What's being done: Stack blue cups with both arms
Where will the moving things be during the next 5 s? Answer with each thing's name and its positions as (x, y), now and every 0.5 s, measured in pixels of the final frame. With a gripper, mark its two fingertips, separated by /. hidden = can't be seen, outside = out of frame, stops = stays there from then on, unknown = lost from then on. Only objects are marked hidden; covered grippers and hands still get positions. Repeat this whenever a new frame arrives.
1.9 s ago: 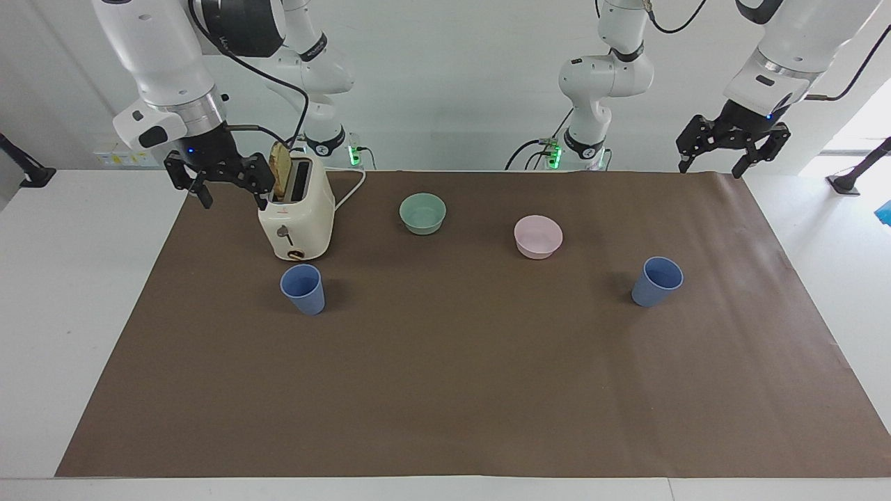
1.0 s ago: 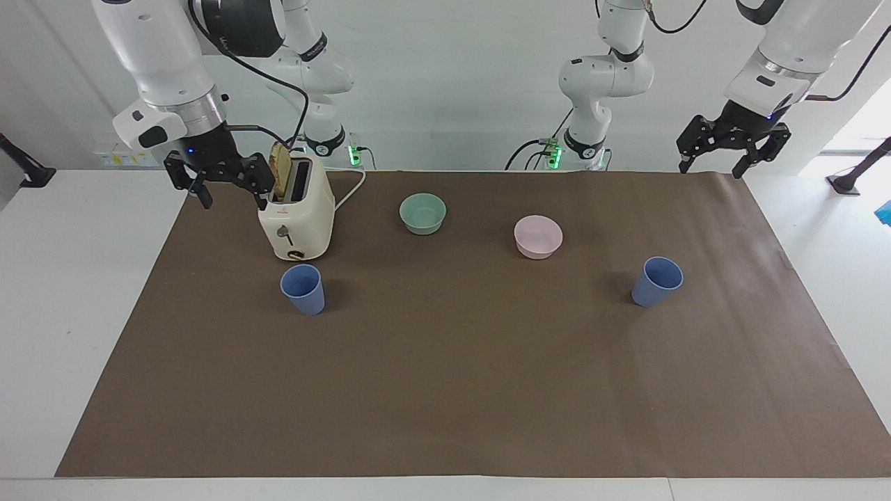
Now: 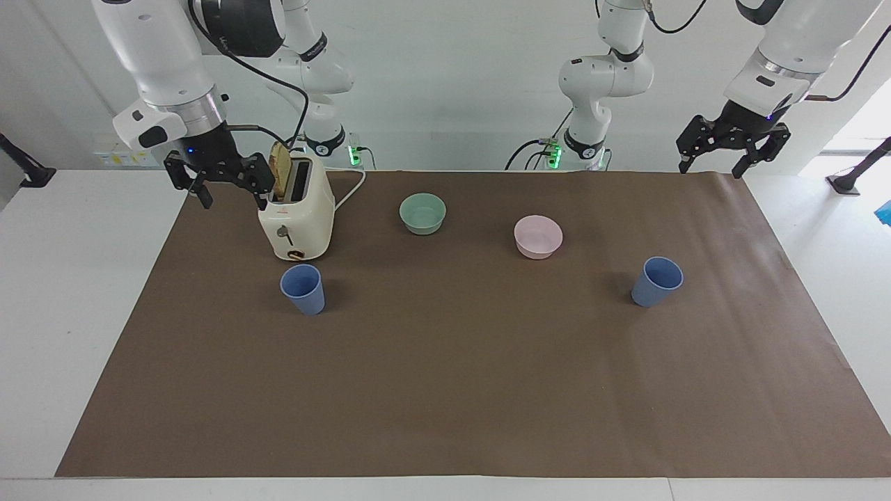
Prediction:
blue cup: (657, 281) (657, 281) (657, 281) (657, 281) (657, 281) (661, 281) (643, 271) (588, 265) (516, 277) (481, 288) (479, 288)
robot's left gripper: (686, 170)/(736, 174) (694, 199)/(741, 201) (686, 244)/(726, 240) (668, 273)/(703, 267) (664, 275)/(690, 270) (680, 274)/(682, 274) (679, 261)/(680, 261) (608, 254)/(610, 254) (528, 267)/(529, 267) (496, 280)/(498, 280) (495, 281)/(497, 281)

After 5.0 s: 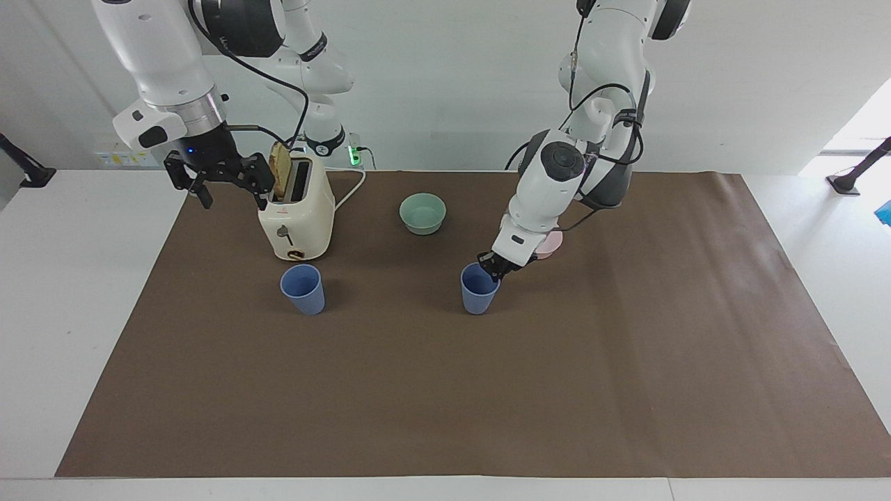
blue cup: (303, 288) (303, 288) (303, 288) (303, 288) (303, 288) (303, 288) (303, 288) (304, 288) (306, 287) (313, 289) (372, 268)
robot's left gripper: (495, 281)/(496, 281) (502, 284)/(504, 284) (501, 290)/(527, 285) (540, 281)/(581, 276) (604, 241)/(649, 242) (638, 202)/(687, 203) (672, 171)/(723, 171) (669, 177)/(718, 178) (670, 170)/(718, 172) (676, 163)/(726, 164) (678, 163)/(727, 164)
robot's right gripper: (211, 205)/(262, 207) (211, 205)/(262, 207) (212, 205)/(262, 207) (218, 235)/(268, 233) (235, 259)/(281, 257) (254, 281)/(297, 278) (263, 286)/(304, 281) (269, 288)/(306, 282) (286, 288)/(292, 287) (297, 288)/(299, 288) (355, 261)/(357, 261)

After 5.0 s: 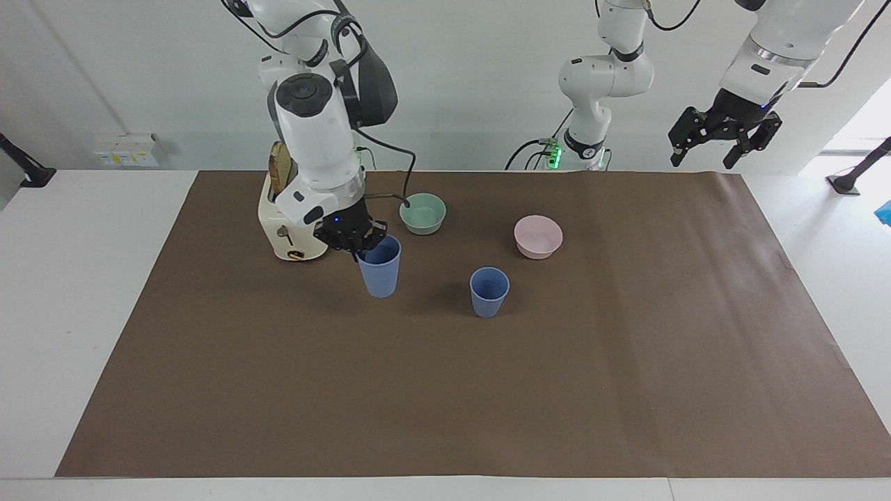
blue cup: (379, 266) (435, 247) (470, 248) (486, 254) (489, 261) (491, 267) (489, 272) (491, 287) stops
robot's right gripper: (361, 258)/(363, 258) (417, 237)/(419, 237) (452, 246)/(454, 245) (466, 251)/(468, 251) (469, 260)/(471, 260) (472, 264)/(474, 264) (471, 269)/(473, 269) (464, 272)/(471, 271) (452, 276)/(471, 273) (352, 287)/(397, 284) (243, 276)/(293, 271)

